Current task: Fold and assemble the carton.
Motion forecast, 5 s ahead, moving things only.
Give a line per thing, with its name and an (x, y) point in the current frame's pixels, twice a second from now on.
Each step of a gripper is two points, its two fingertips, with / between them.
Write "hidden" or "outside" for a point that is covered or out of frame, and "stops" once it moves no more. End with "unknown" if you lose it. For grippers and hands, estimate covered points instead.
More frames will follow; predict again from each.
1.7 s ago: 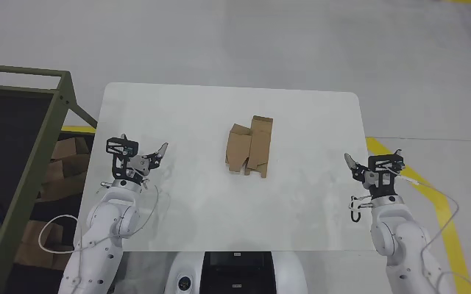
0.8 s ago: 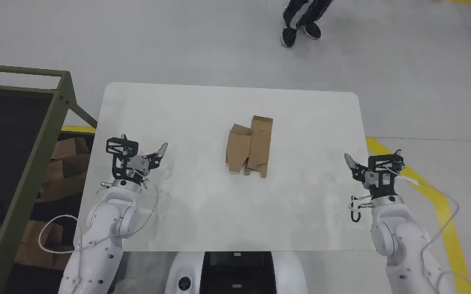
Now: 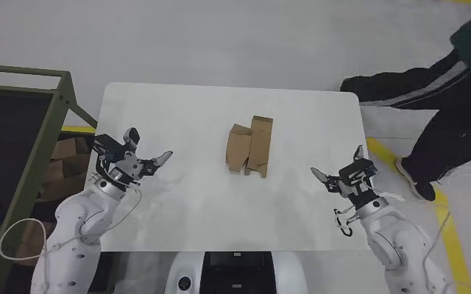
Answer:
robot's left gripper: (135, 129)/(174, 155) (163, 133)/(192, 162) (182, 140)/(201, 166) (196, 144)/(212, 168) (204, 145)/(220, 167) (217, 156)/(232, 163) (216, 149)/(233, 147) (220, 141)/(238, 134) (224, 142)/(243, 133) (232, 142)/(243, 136) (239, 142)/(242, 141)
robot's right gripper: (308, 170)/(352, 147) (298, 179)/(337, 148) (293, 200)/(316, 155) (289, 198)/(311, 153) (287, 200)/(305, 154) (290, 193)/(303, 150) stops

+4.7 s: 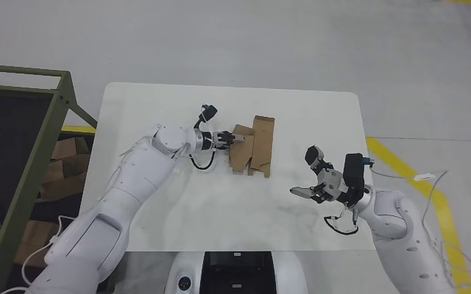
brown cardboard carton: (252, 146) (252, 149) (252, 152) (253, 155) (254, 156) (255, 157) (254, 158) (252, 161) (247, 163) stops
robot's left gripper: (233, 143)/(245, 137) (243, 142)/(244, 142) (239, 146)/(239, 146) (235, 148)/(235, 149) (236, 150)/(236, 150) (237, 154)/(237, 154) (237, 155)/(237, 156) (222, 130)/(216, 151) (218, 123)/(212, 146) (220, 123)/(217, 147) (225, 123)/(222, 152)
robot's right gripper: (290, 193)/(303, 151) (290, 193)/(303, 151) (287, 188)/(292, 151) (278, 191)/(283, 154) (270, 189)/(272, 155) (264, 170)/(265, 158) (262, 164)/(262, 163) (261, 167)/(261, 167) (257, 168)/(257, 167) stops

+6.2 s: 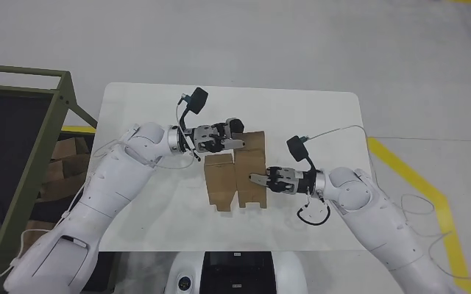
brown cardboard carton: (237, 173) (238, 165) (239, 157) (239, 151) (238, 147) (240, 137) (244, 136) stops
robot's left gripper: (243, 126)/(242, 147) (247, 137)/(247, 141) (246, 134)/(246, 134) (235, 122)/(235, 122) (233, 118)/(233, 118) (232, 105)/(232, 105) (237, 103)/(237, 103) stops
robot's right gripper: (248, 176)/(248, 176) (247, 175)/(247, 175) (262, 186)/(259, 163) (288, 178)/(286, 146) (295, 176)/(307, 141) (283, 181)/(325, 146) (260, 177)/(311, 154) (250, 174)/(298, 154) (253, 170)/(307, 156) (250, 174)/(302, 158) (251, 170)/(303, 156)

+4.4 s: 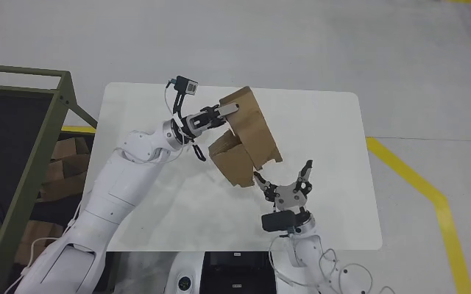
brown cardboard carton: (245, 138) (244, 136) (244, 137) (244, 138) (245, 139) (248, 141) (253, 143) (255, 144) (254, 145) (253, 145) (256, 148)
robot's left gripper: (239, 106)/(239, 106) (239, 106)/(239, 106) (237, 105)/(237, 105) (239, 106)/(238, 106) (238, 106)/(238, 106) (239, 107)/(239, 107) (240, 108)/(240, 108) (242, 110)/(242, 110) (241, 112)/(241, 112) (239, 112)/(239, 112) (242, 117)/(241, 117)
robot's right gripper: (252, 174)/(305, 159) (248, 171)/(300, 156) (254, 170)/(304, 156) (240, 173)/(289, 157) (244, 172)/(297, 157) (255, 169)/(310, 158) (267, 167)/(309, 160) (272, 164)/(293, 159) (272, 163)/(281, 160) (276, 167)/(277, 167) (277, 167)/(278, 167)

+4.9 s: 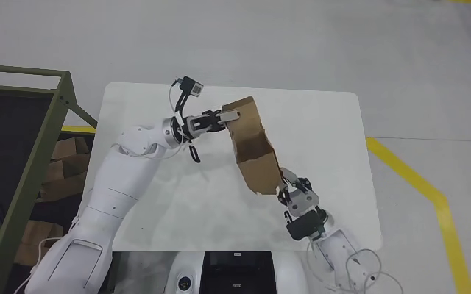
brown cardboard carton: (254, 147) (262, 152) (264, 168) (261, 171) (259, 174) (256, 177) (252, 179) (249, 181) (247, 179) (247, 178) (249, 176)
robot's left gripper: (240, 114)/(240, 114) (228, 126)/(224, 129) (214, 139)/(213, 161) (219, 145)/(217, 169) (228, 152)/(228, 185) (234, 158)/(234, 192) (237, 166)/(235, 200) (241, 173)/(237, 203) (247, 187)/(245, 197) (247, 188)/(247, 189) (247, 185)/(247, 185)
robot's right gripper: (276, 169)/(276, 168) (288, 166)/(288, 166) (289, 175)/(290, 175) (286, 176)/(287, 176) (280, 179)/(280, 179) (276, 180)/(276, 180) (273, 182)/(273, 181) (271, 182)/(271, 182) (270, 182)/(270, 182) (270, 181)/(271, 181) (277, 196)/(311, 161)

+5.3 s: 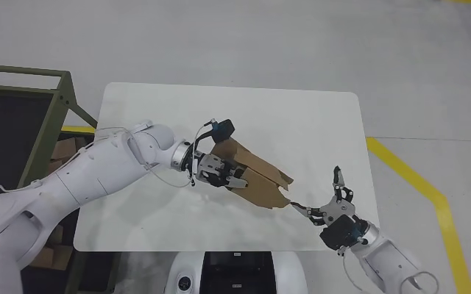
brown cardboard carton: (251, 174) (255, 172) (260, 165) (259, 162) stops
robot's left gripper: (248, 185)/(248, 186) (251, 186)/(250, 186) (256, 172)/(256, 172) (254, 166)/(254, 166) (255, 167)/(255, 167) (256, 170)/(256, 170) (256, 170)/(256, 170) (257, 169)/(256, 169) stops
robot's right gripper: (289, 205)/(330, 167) (288, 204)/(329, 166) (288, 202)/(328, 162) (285, 198)/(329, 160) (276, 193)/(320, 155) (274, 188)/(320, 150) (271, 192)/(312, 151) (273, 182)/(294, 159) (272, 182)/(286, 165) (276, 182)/(293, 163) (276, 186)/(291, 168)

